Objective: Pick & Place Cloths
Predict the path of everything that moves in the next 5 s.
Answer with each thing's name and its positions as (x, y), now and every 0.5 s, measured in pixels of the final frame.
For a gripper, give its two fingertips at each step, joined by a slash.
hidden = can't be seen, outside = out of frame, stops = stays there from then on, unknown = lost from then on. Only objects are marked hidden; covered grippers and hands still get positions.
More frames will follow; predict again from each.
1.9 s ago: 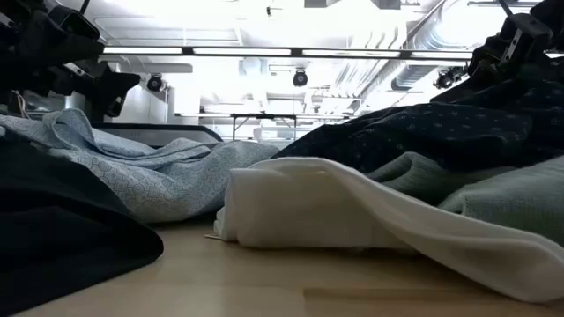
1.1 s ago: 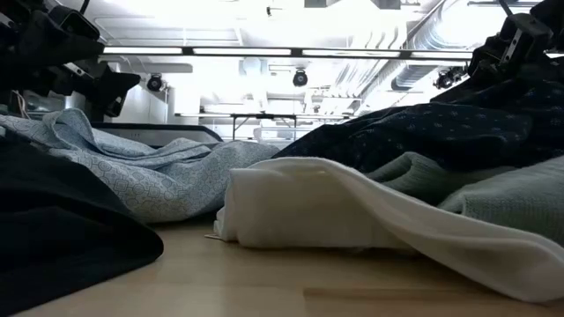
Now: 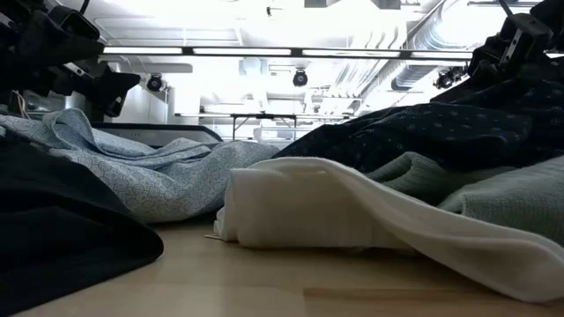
navy patterned cloth: (445, 137) (445, 137) (445, 137) (445, 137) (445, 137) (445, 137) (445, 137) (444, 138) (439, 141) (420, 122) (401, 104)
robot's right gripper: (430, 107)/(430, 107) (430, 107)/(430, 107) (430, 100)/(430, 100) (438, 54)/(438, 54) (464, 34)/(437, 49) (439, 32)/(389, 58) (407, 78)/(355, 97) (411, 148)/(361, 157) (390, 173)/(360, 174) (379, 171)/(378, 171) (360, 49)/(360, 51)

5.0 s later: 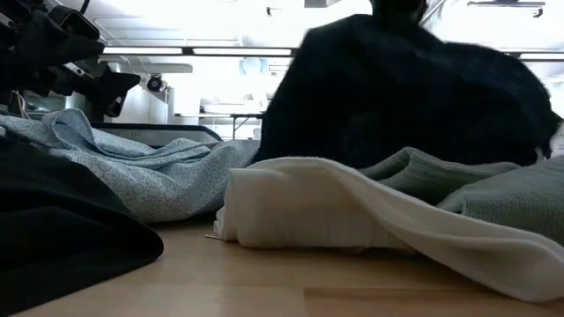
navy patterned cloth: (401, 104) (365, 79) (329, 53) (313, 46) (303, 43) (293, 40) (293, 37) (295, 35) (290, 34) (308, 38) (327, 41)
robot's left gripper: (134, 83)/(98, 53) (134, 83)/(98, 53) (135, 81)/(98, 51) (136, 65)/(101, 27) (154, 45)/(136, 3) outside outside outside outside outside outside
robot's right gripper: (360, 49)/(360, 51) outside outside outside outside outside outside outside outside outside outside

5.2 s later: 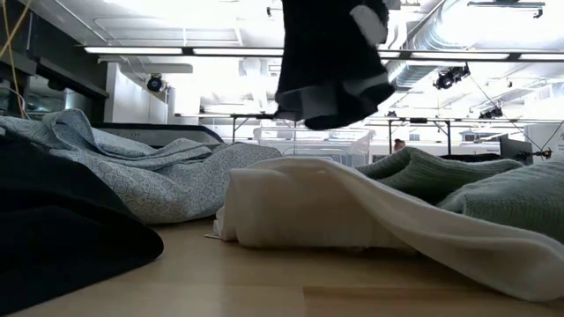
navy patterned cloth: (334, 42) (332, 41) (323, 39) (290, 35) (220, 44) (169, 68) (157, 95) (150, 116) (136, 129) (130, 143) (130, 143)
robot's left gripper: outside outside outside outside outside (188, 21)/(189, 21) (181, 77)/(181, 78) (162, 112)/(163, 112) (145, 137)/(147, 137) (150, 159)/(152, 159) (152, 159)/(164, 156)

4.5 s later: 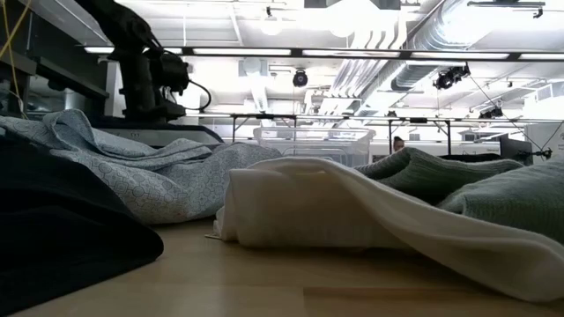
light blue patterned cloth: (145, 169) (145, 169) (145, 169) (145, 169) (145, 169) (145, 169) (147, 170) (148, 171) (150, 172) (153, 171) (146, 156)
robot's left gripper: (150, 159)/(152, 159) (152, 159)/(164, 156) (168, 130)/(187, 121) (168, 105)/(186, 90) (146, 94)/(171, 79) (132, 118)/(159, 110) (138, 144)/(165, 139) (125, 165)/(148, 170) (112, 189)/(130, 200) (121, 196)/(122, 196) (154, 139)/(154, 139)
robot's right gripper: outside outside outside (367, 25)/(370, 63) (427, 3)/(412, 51) outside/(440, 44) outside/(452, 41) outside/(456, 47) outside/(455, 51) (478, 1)/(452, 53) (476, 2)/(451, 54)

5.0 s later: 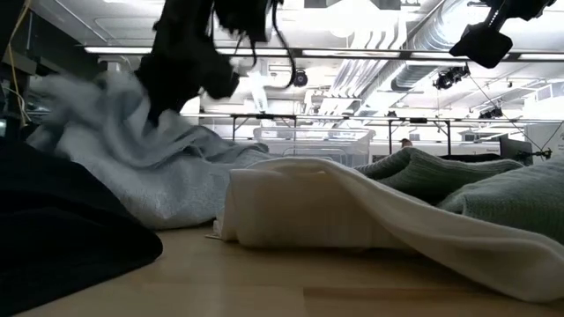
light blue patterned cloth: (146, 156) (155, 143) (172, 107) (264, 51) (219, 55) (205, 84) (180, 92) (157, 90) (145, 108) (140, 130) (143, 135)
robot's left gripper: (154, 139)/(154, 139) (173, 111)/(174, 111) (202, 35)/(203, 34) outside outside (205, 47)/(206, 47) (170, 62)/(170, 62) (157, 41)/(158, 41) (128, 92)/(129, 92) (145, 119)/(146, 119) (150, 138)/(151, 138)
robot's right gripper: (476, 2)/(451, 54) (477, 2)/(451, 53) (477, 3)/(451, 54) (477, 4)/(451, 54) (473, 8)/(448, 56) (466, 13)/(445, 58) (460, 17)/(443, 60) (453, 21)/(440, 62) stops

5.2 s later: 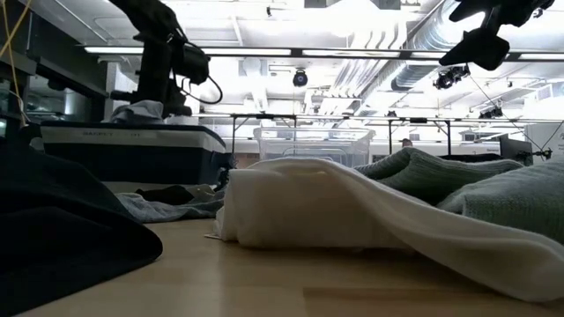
robot's left gripper: (146, 142)/(146, 142) (145, 168)/(146, 168) (141, 176)/(141, 177) (139, 147)/(152, 150) (149, 122)/(163, 121) (154, 105)/(154, 105) (146, 120)/(146, 120) (149, 147)/(149, 147) (161, 123)/(161, 123) (181, 101)/(189, 97) (220, 64)/(226, 56)

